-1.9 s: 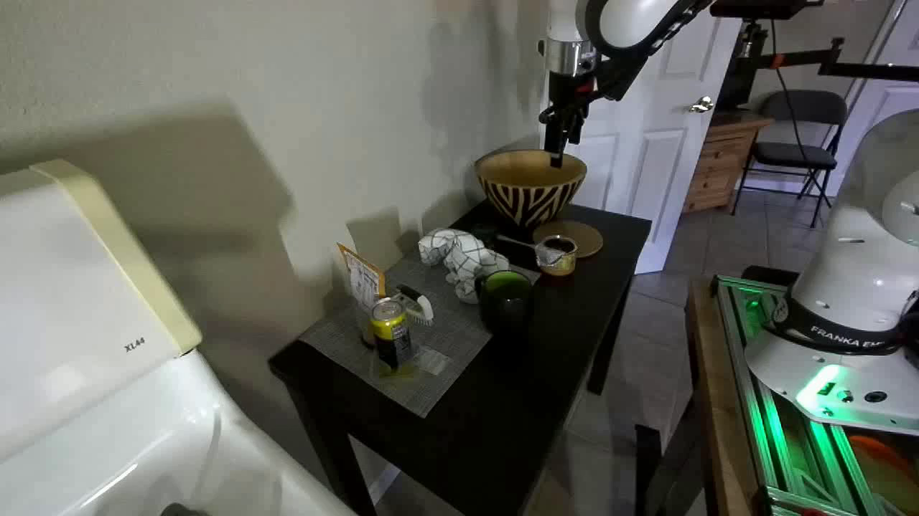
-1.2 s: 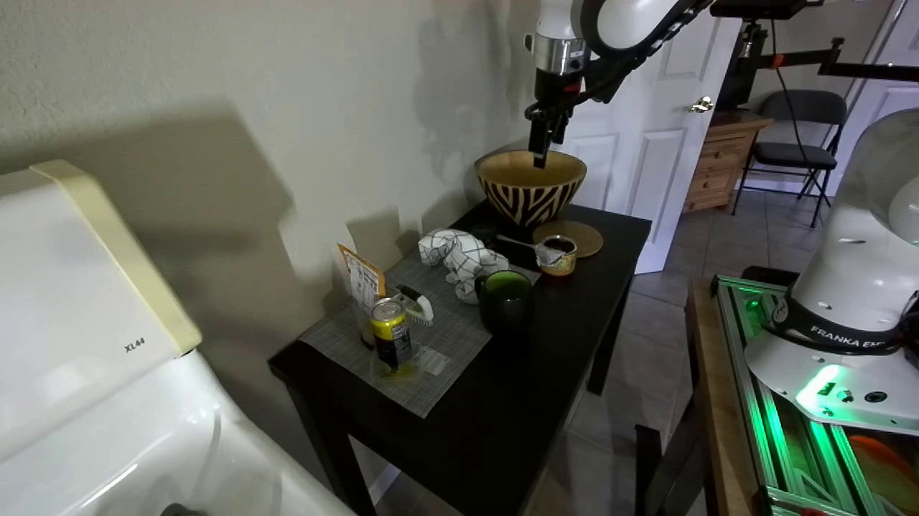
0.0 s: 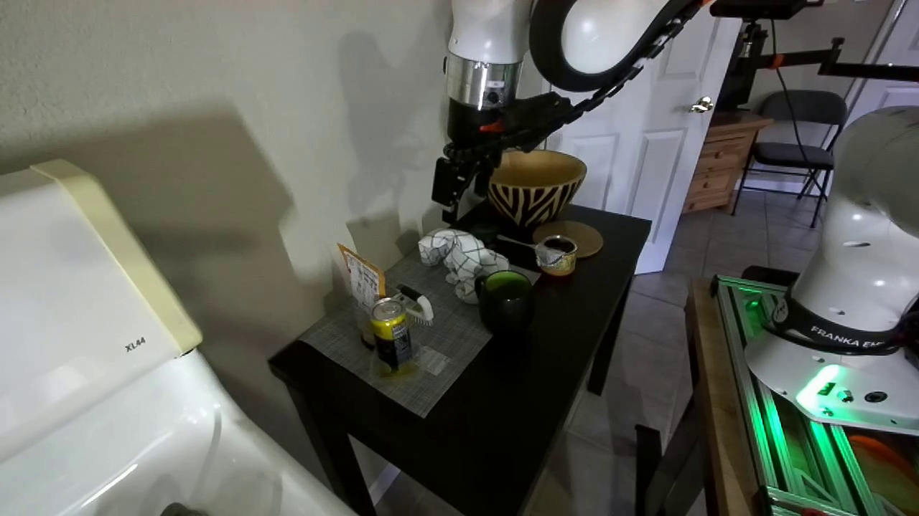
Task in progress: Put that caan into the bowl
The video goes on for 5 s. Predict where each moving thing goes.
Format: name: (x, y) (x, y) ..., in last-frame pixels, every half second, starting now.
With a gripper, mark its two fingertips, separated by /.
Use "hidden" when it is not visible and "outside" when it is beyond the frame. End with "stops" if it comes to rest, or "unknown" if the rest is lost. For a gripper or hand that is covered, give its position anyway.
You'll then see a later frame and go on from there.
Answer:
yellow and blue can: (392, 337) (392, 337) (392, 337) (392, 337) (392, 337) (392, 337) (392, 337) (390, 338) (389, 337) (397, 315) (426, 269)
gripper: (479, 195)/(451, 220) (453, 238)/(406, 258) (446, 256)/(398, 275) (430, 268)/(384, 289) (414, 285)/(368, 311) (410, 289)/(366, 316) (405, 298)/(362, 326) (402, 304)/(361, 331) (398, 309)/(369, 329) (395, 294)/(364, 311) (430, 236)/(398, 251)

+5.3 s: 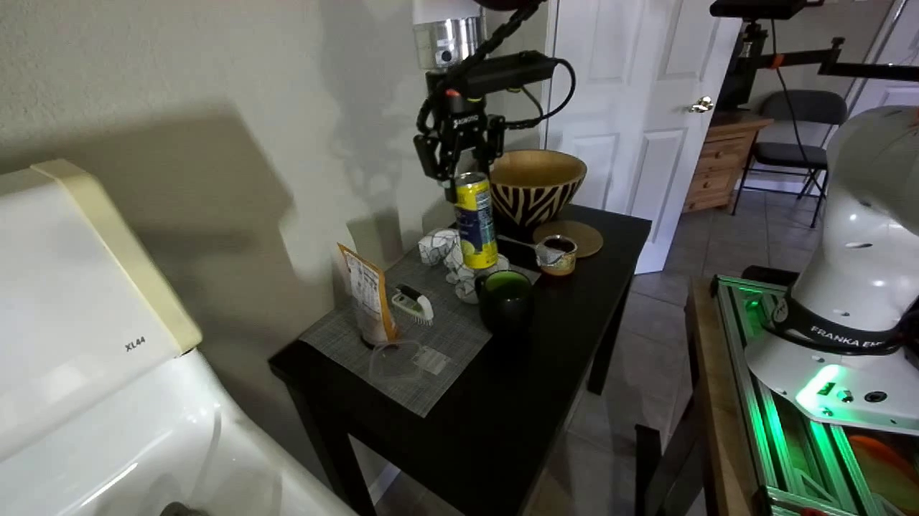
yellow and blue can: (475, 221) (515, 199) (550, 183) (554, 165) (553, 146) (553, 127) (549, 143) (533, 162) (528, 174) stops
gripper: (483, 188)/(454, 200) (551, 162)/(529, 170) (558, 159)/(536, 167) (591, 114)/(570, 118) (581, 96)/(564, 99) (563, 106)/(549, 111) (558, 125)/(545, 131) (539, 151)/(525, 158) (536, 161)/(521, 167) (535, 165)/(519, 171) (534, 169)/(518, 174)

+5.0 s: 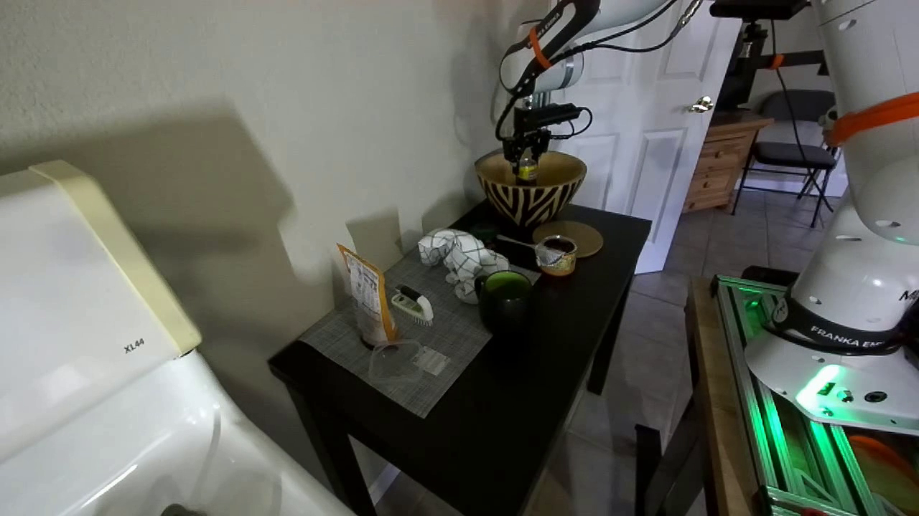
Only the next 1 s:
gripper: (534, 169)/(518, 174) (534, 163)/(511, 170) (540, 140)/(517, 148)

